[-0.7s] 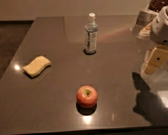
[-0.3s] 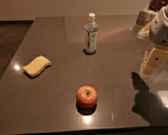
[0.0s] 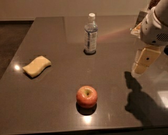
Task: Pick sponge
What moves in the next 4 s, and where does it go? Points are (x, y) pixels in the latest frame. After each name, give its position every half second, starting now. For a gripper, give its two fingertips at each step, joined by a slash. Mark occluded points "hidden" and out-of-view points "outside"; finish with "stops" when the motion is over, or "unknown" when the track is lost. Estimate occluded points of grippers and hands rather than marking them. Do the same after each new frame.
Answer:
yellow sponge: (37, 66) (37, 66) (37, 66) (37, 66) (37, 66) (37, 67) (36, 67) (39, 58) (41, 47)
robot gripper: (135, 76)/(133, 36) (111, 74)/(111, 37) (88, 73)/(89, 39) (66, 73)/(68, 42) (45, 73)/(48, 45) (41, 74)/(43, 54) (37, 74)/(38, 63) (40, 63)/(41, 54) (44, 52)/(44, 44)

